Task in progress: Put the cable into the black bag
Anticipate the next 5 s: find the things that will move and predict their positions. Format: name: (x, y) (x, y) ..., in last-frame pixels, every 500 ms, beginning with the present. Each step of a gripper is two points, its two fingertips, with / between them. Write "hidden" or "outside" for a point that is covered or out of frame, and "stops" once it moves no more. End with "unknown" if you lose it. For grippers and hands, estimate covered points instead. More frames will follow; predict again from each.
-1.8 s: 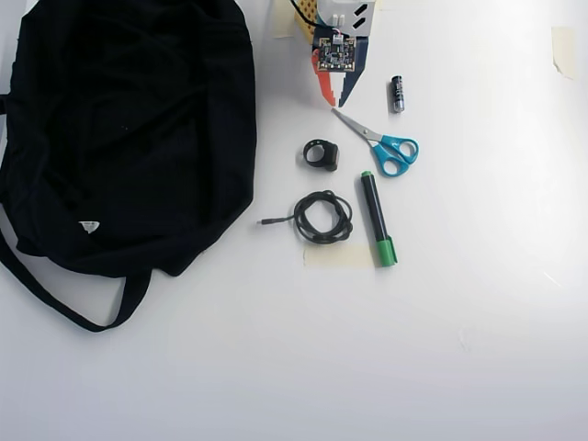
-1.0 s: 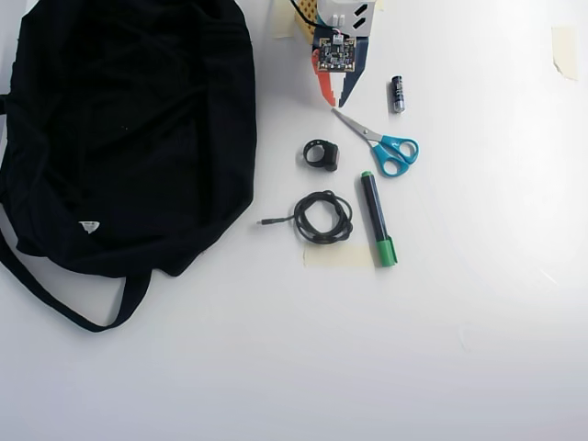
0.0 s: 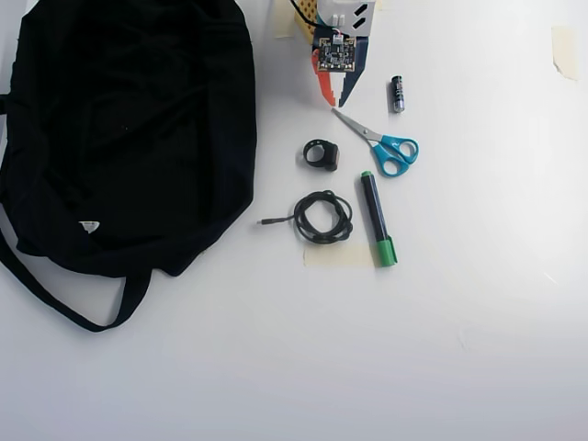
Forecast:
gripper: (339, 107)/(339, 107) (342, 121)/(342, 121) (373, 154)/(373, 154) (392, 205)/(392, 205) (406, 263)/(406, 263) (391, 266)/(391, 266) (391, 266)/(391, 266) (405, 265)/(405, 265) (381, 244)/(381, 244) (365, 202)/(360, 204) (362, 195)/(344, 204)

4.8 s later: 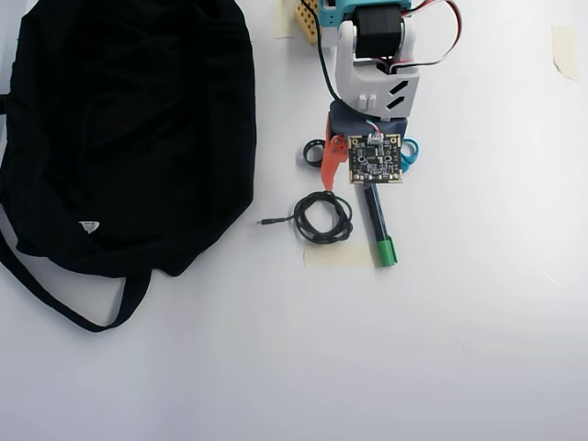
coiled black cable: (320, 218) (320, 218) (320, 218) (320, 218) (320, 218) (320, 218) (320, 218) (323, 219) (332, 219) (343, 217) (352, 211)
gripper: (363, 197)/(346, 205) (363, 187)/(333, 201) (359, 193)/(329, 208) (345, 207)/(313, 221) (336, 220)/(304, 232) (328, 221)/(297, 232) (327, 223)/(297, 234) (327, 225)/(304, 234) (327, 225)/(320, 227) (327, 219)/(326, 219) (330, 209)/(328, 210)

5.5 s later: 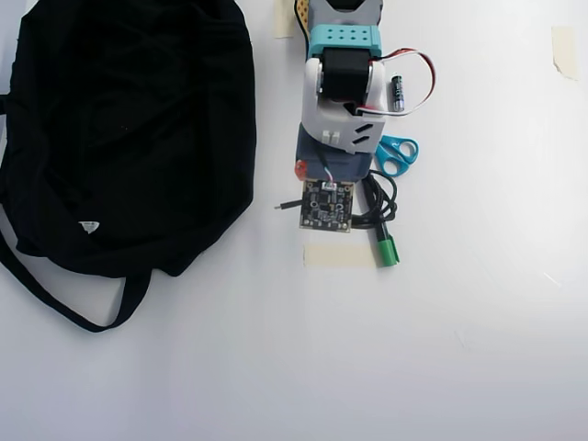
coiled black cable: (358, 198) (363, 138) (286, 104) (208, 100) (143, 105) (130, 107) stops
gripper: (331, 200)/(330, 201) (333, 145)/(331, 146) (265, 105)/(263, 105) (133, 85)/(131, 84) (118, 91)/(95, 71) (298, 140)/(298, 140) (354, 111)/(354, 111) (347, 101)/(347, 101) stops

